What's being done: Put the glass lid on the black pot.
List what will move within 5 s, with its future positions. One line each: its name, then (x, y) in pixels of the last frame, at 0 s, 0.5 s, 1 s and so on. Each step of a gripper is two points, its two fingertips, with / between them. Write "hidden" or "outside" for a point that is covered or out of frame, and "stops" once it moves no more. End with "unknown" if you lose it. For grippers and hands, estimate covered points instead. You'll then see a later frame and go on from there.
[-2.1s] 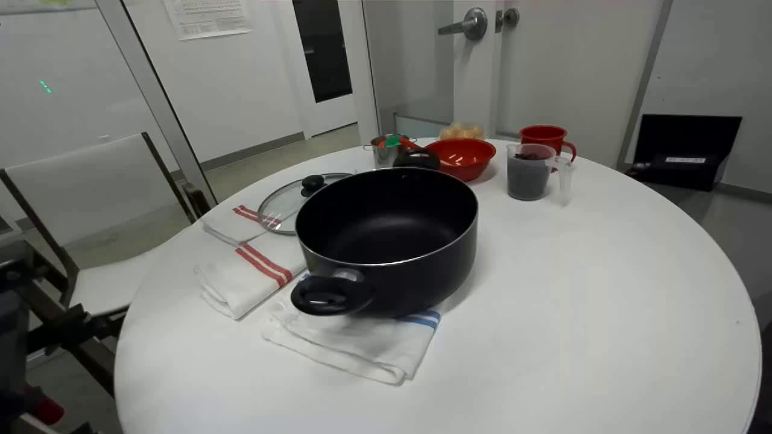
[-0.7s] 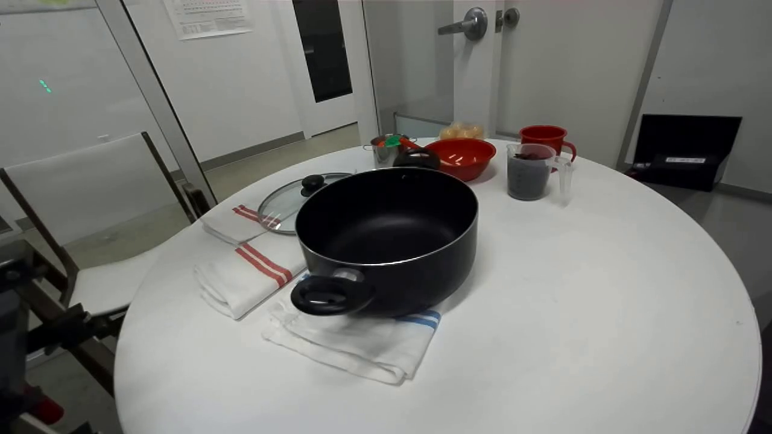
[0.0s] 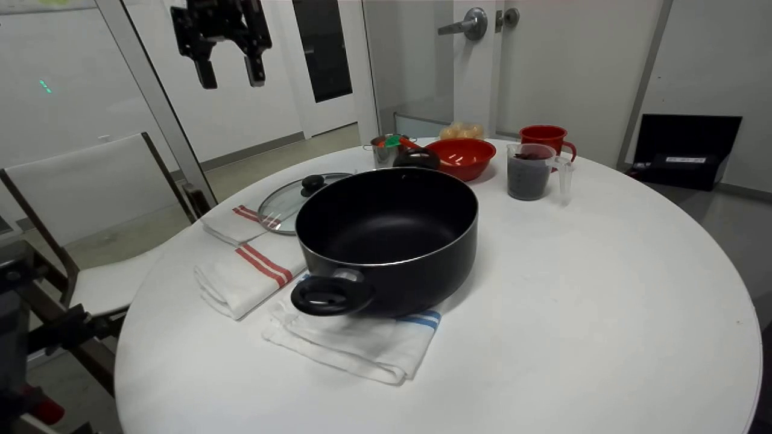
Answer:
glass lid with black knob: (316, 203) (316, 203) (316, 203) (316, 203) (316, 203) (316, 203) (316, 184) (317, 156) (317, 128) (321, 118) (330, 127)
gripper: (259, 87)/(215, 90) (300, 138)/(258, 138) (323, 166)/(283, 167) (328, 178)/(289, 179) (327, 182)/(293, 183) (323, 183)/(302, 184) (323, 177)/(303, 178) (325, 138)/(305, 140) (323, 102)/(301, 105) (328, 87)/(305, 91) (335, 96)/(311, 97)

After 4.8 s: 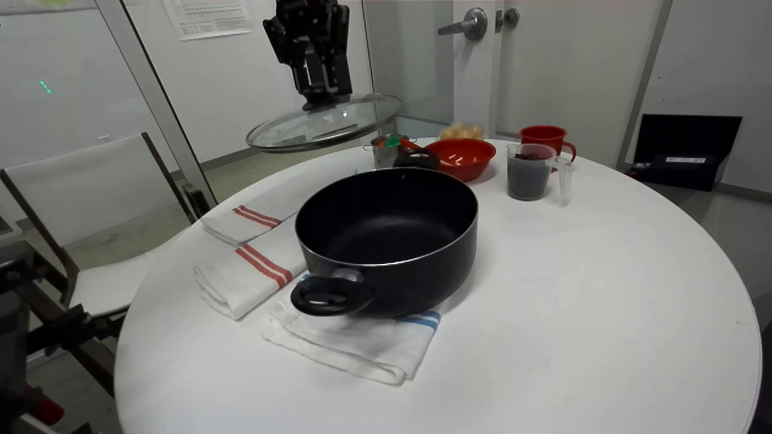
glass lid with black knob: (324, 123) (338, 133) (357, 148) (369, 165) (374, 179) (376, 190) (378, 201) (379, 206) (379, 211) (382, 210) (386, 211)
gripper: (332, 92)/(308, 94) (345, 100)/(322, 100) (367, 112)/(343, 110) (376, 130)/(352, 126) (384, 150)/(360, 144) (388, 163)/(363, 157) (386, 170)/(363, 163) (386, 174)/(362, 166) (386, 178)/(362, 171) (389, 177)/(365, 170) (395, 178)/(371, 170)

